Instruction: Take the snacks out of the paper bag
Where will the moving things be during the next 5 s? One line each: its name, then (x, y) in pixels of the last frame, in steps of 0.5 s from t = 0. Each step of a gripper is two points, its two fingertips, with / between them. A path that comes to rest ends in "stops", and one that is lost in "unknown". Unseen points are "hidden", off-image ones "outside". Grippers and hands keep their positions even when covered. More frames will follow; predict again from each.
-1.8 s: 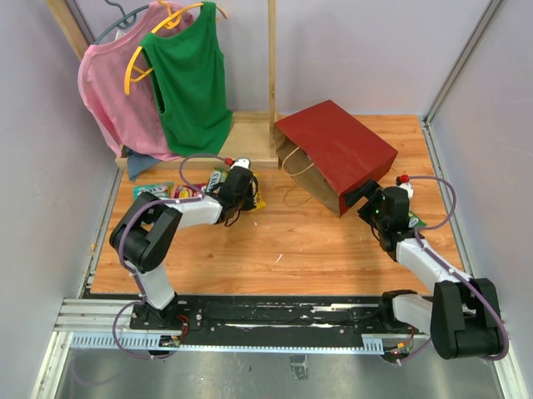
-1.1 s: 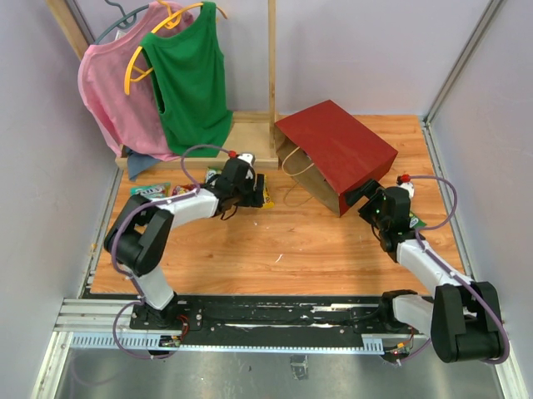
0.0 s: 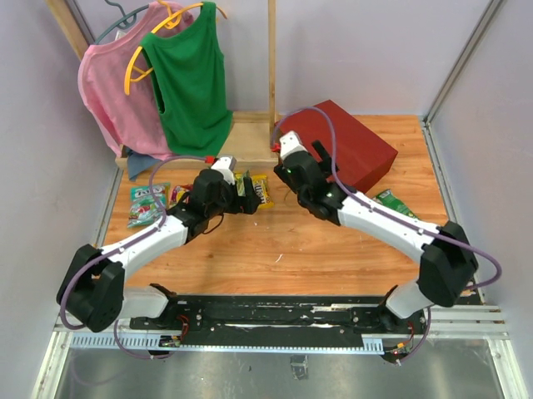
robot's left gripper: (236, 197)/(260, 199) (236, 195)/(260, 197) (240, 195)/(263, 198) (244, 195)/(267, 198) (260, 196)/(278, 196) (296, 194)/(302, 188) (307, 193)/(315, 188) (287, 205)/(297, 201) (282, 211)/(294, 207) (281, 212)/(293, 209) (285, 207)/(297, 204)
robot's right gripper: (300, 173)/(325, 157) (313, 182)/(330, 168) (319, 173)/(331, 161) (325, 169)/(329, 166) (336, 166)/(336, 166) (336, 171)/(336, 171) (320, 179)/(344, 168) (307, 185)/(328, 168) (294, 183)/(311, 164) (298, 172)/(310, 161) (327, 155)/(327, 155)

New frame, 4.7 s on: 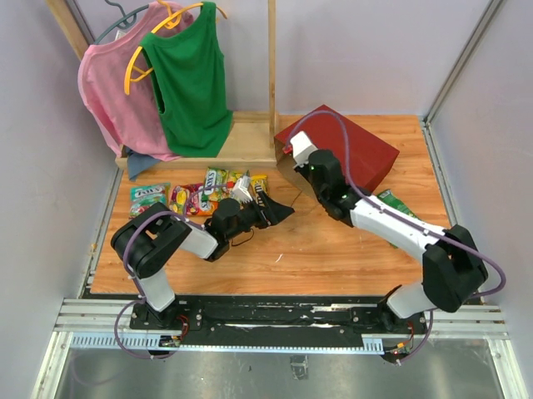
purple Fox's candy bag: hidden (343, 180) (343, 180) hidden (346, 179) hidden hidden (345, 181) (337, 191) (305, 194) (238, 193)
robot's left gripper: (281, 212)/(293, 209) (294, 194)/(306, 191) (317, 189)/(329, 188) (326, 192)/(339, 193) (330, 189)/(343, 190) (330, 185)/(341, 184) (330, 185)/(337, 182) (334, 184)/(339, 183) (325, 192)/(325, 192) (297, 191)/(297, 191) (234, 185)/(234, 185)
robot's right gripper: (314, 161)/(316, 160) (335, 152)/(335, 151) (328, 157)/(329, 157) (327, 163)/(328, 163) stops

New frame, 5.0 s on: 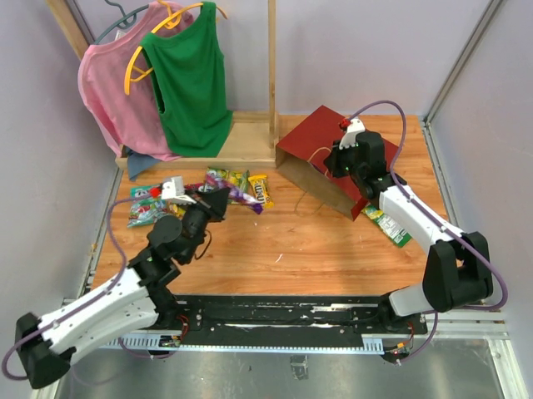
purple Fox's candy bag: (234, 193) (186, 225) (171, 222) (155, 220) (158, 225) (161, 233) (160, 230) (164, 232) (172, 234) stops
robot's left gripper: (229, 186)/(229, 186) (162, 216)/(162, 216) (144, 212)/(144, 212) (132, 212)/(132, 212) (137, 219)/(137, 219) (142, 226)/(142, 226) (139, 230)/(139, 230) (135, 249)/(132, 223) (133, 209)/(139, 181) (188, 213)/(203, 198) (187, 224)/(201, 207)

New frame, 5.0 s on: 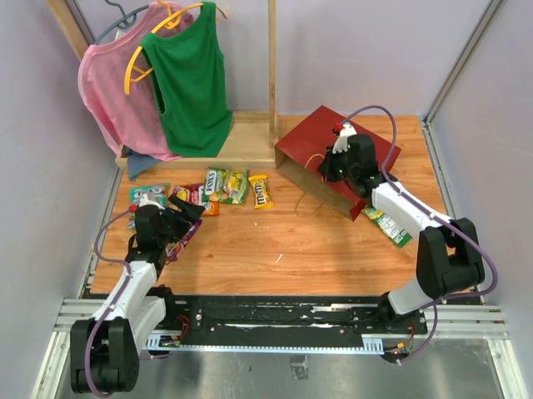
purple Fox's candy bag: (172, 234) (171, 235) (167, 237) (156, 239) stops
teal Fox's candy bag: (148, 204) (148, 205) (148, 205) (140, 204) stops
robot's left gripper: (189, 224)/(203, 207) (180, 227)/(194, 208) (195, 224)/(212, 211) (186, 233)/(203, 217) (175, 226)/(193, 208) (231, 198)/(253, 189) (281, 186)/(299, 177) (313, 178)/(323, 168) (322, 167)/(329, 159) (324, 164)/(331, 157) (325, 159)/(326, 159)
robot's right gripper: (318, 169)/(318, 169) (320, 167)/(321, 167) (320, 167)/(321, 167) (320, 168)/(321, 168) (321, 169)/(321, 169) (318, 165)/(319, 164) (319, 149)/(320, 149) (322, 145)/(323, 145) (328, 142)/(328, 142) stops

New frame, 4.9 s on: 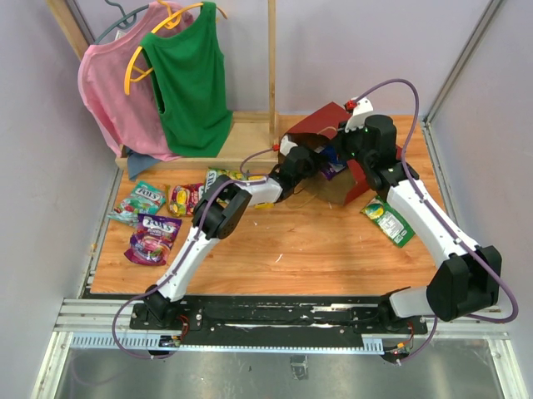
blue Doritos bag: (337, 155) (332, 166) (322, 165) (296, 175) (257, 195) (233, 209) (245, 213) (266, 215) (279, 220) (287, 218) (269, 234)
purple and white snack packet: (330, 162) (322, 163) (320, 163) (318, 164) (318, 165) stops
robot's left gripper: (325, 160)/(327, 157) (313, 168)/(313, 168) (308, 147)/(308, 147) (289, 151)/(289, 151) (240, 163)/(240, 163) (225, 180)/(225, 180) (247, 187)/(247, 187) (264, 190)/(264, 190) (285, 191)/(285, 191) (293, 193)/(293, 193) (235, 213)/(237, 213)
robot's right gripper: (331, 141)/(332, 140) (329, 141)/(330, 140) (328, 141)/(328, 141) (327, 141)/(327, 140) (324, 141)/(325, 141) (321, 144)/(322, 144) (320, 145)/(320, 145) (319, 144)/(320, 144) (318, 145)/(319, 145) stops

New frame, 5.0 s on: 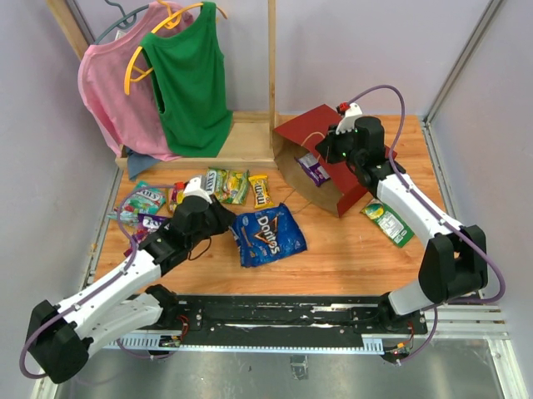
blue Doritos bag: (266, 236) (256, 237) (252, 238) (251, 238) (231, 239) (223, 239) stops
robot's left gripper: (232, 214)/(235, 213) (200, 204)/(227, 197) (242, 207)/(268, 210) (268, 238)/(287, 241) (241, 239)/(257, 233) (222, 230)/(239, 224) (207, 251)/(210, 246) (194, 257)/(196, 253) (199, 247)/(201, 245) (232, 211)/(248, 205) (261, 216)/(277, 218)

